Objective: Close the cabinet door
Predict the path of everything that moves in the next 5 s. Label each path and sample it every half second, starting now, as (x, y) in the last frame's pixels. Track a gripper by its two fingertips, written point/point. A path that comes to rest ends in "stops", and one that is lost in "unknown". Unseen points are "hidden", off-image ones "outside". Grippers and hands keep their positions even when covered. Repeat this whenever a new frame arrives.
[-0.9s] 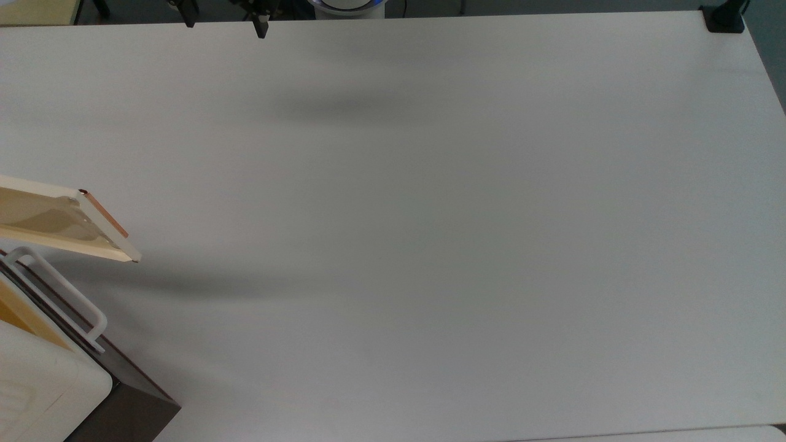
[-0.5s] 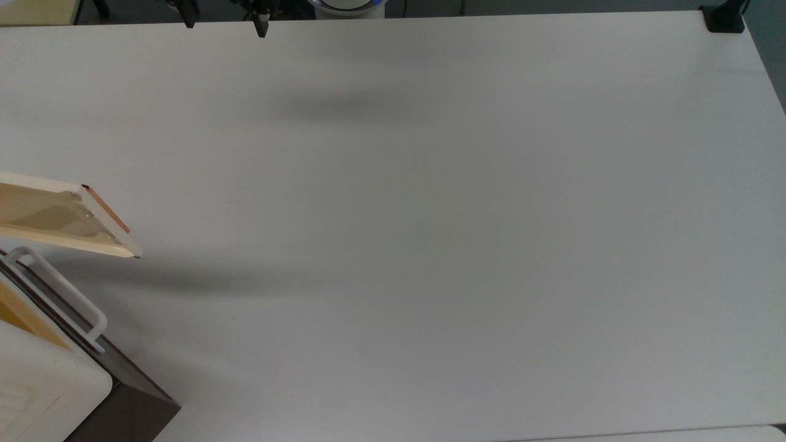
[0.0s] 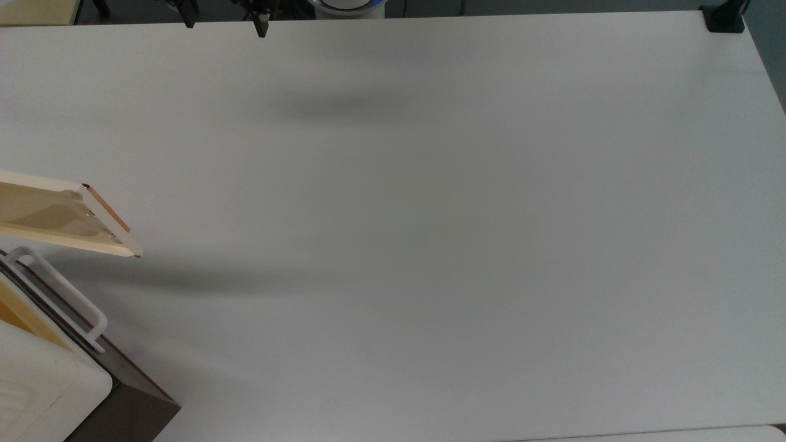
cream cabinet door with copper handle: (58, 215) (58, 214) (58, 214) (58, 212) (59, 211) (59, 211) (59, 210) (59, 209) (59, 207) (60, 206) (54, 232)
gripper: (196, 29)/(261, 37) (196, 29)/(261, 37) (197, 31)/(260, 37) (201, 32)/(258, 38) (210, 37)/(251, 40) (214, 38)/(248, 41) (211, 38)/(240, 41) (213, 39)/(237, 40) (195, 68)/(205, 69) (151, 151)/(158, 152) (104, 213)/(111, 214)

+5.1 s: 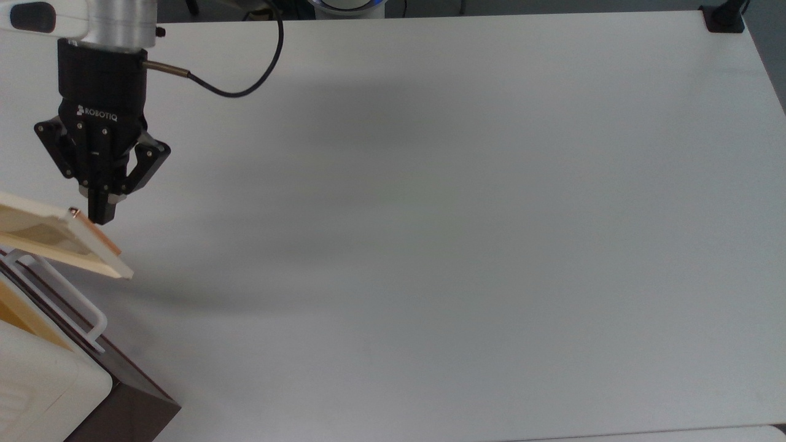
cream cabinet door with copper handle: (53, 237) (46, 267) (39, 293) (35, 307) (31, 315) stops
gripper: (99, 222)/(106, 224) (74, 255)/(81, 257) (54, 286)/(61, 288) (37, 303)/(44, 306) (27, 311)/(34, 313) (14, 315)/(21, 318) outside/(6, 308) (73, 255)/(80, 257) (223, 165)/(240, 168) (275, 53)/(331, 58) (268, 36)/(333, 36)

